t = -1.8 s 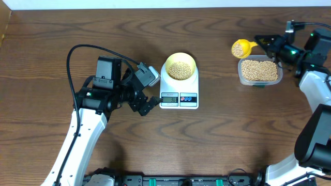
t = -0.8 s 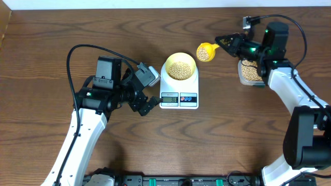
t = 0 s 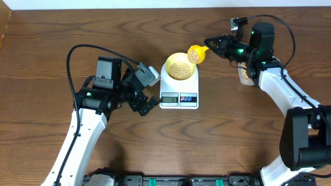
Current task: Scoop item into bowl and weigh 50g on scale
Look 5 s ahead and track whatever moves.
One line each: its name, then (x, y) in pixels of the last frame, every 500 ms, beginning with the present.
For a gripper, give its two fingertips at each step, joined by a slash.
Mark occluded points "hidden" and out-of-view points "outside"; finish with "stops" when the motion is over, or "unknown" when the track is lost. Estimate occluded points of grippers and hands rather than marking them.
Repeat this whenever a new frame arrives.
yellow plastic scoop: (202, 52) (197, 54) (193, 56) (191, 55) (189, 55) (187, 55) (185, 55) stops
robot's right gripper: (205, 41)/(205, 41) (198, 44)/(198, 44) (194, 46)/(194, 46) (191, 46)/(191, 46) (187, 48)/(187, 48) (183, 50)/(183, 50) stops

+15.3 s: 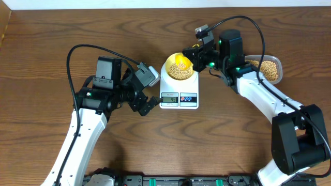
yellow plastic scoop: (186, 58) (186, 60) (186, 60) (187, 60) (188, 58) (189, 57) (189, 57) (189, 57) (189, 57) (210, 54) (231, 50)
robot's right gripper: (183, 51)/(183, 51) (184, 52)/(184, 52) (183, 52)/(183, 52) (184, 54)/(184, 54) (184, 51)/(184, 51) (187, 50)/(187, 50) (187, 50)/(187, 50) (187, 50)/(187, 50) (187, 50)/(187, 50) (196, 46)/(196, 46) (232, 38)/(232, 38)

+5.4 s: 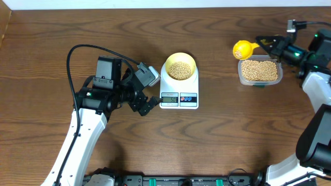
yellow plastic scoop: (248, 48) (260, 53) (271, 58) (282, 64) (274, 61) (271, 60) (272, 62) (272, 66) (272, 70) (271, 73) (271, 75)
robot's right gripper: (257, 39)/(257, 39) (271, 43)/(271, 43) (277, 53)/(277, 53) (283, 55)/(283, 55) (269, 54)/(269, 54) (270, 52)/(270, 52) (278, 51)/(278, 51) (287, 54)/(287, 54) (279, 63)/(279, 63) (275, 59)/(283, 69) (269, 59)/(285, 75)

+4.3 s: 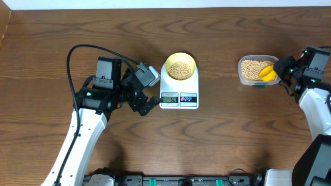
robot's right gripper: (278, 62)/(280, 65) (270, 56)/(285, 73) (266, 66)/(284, 81) (270, 65)/(290, 80) (276, 69)/(297, 84) (279, 70)/(302, 84) (276, 76)/(302, 84) (279, 78)/(310, 80) stops

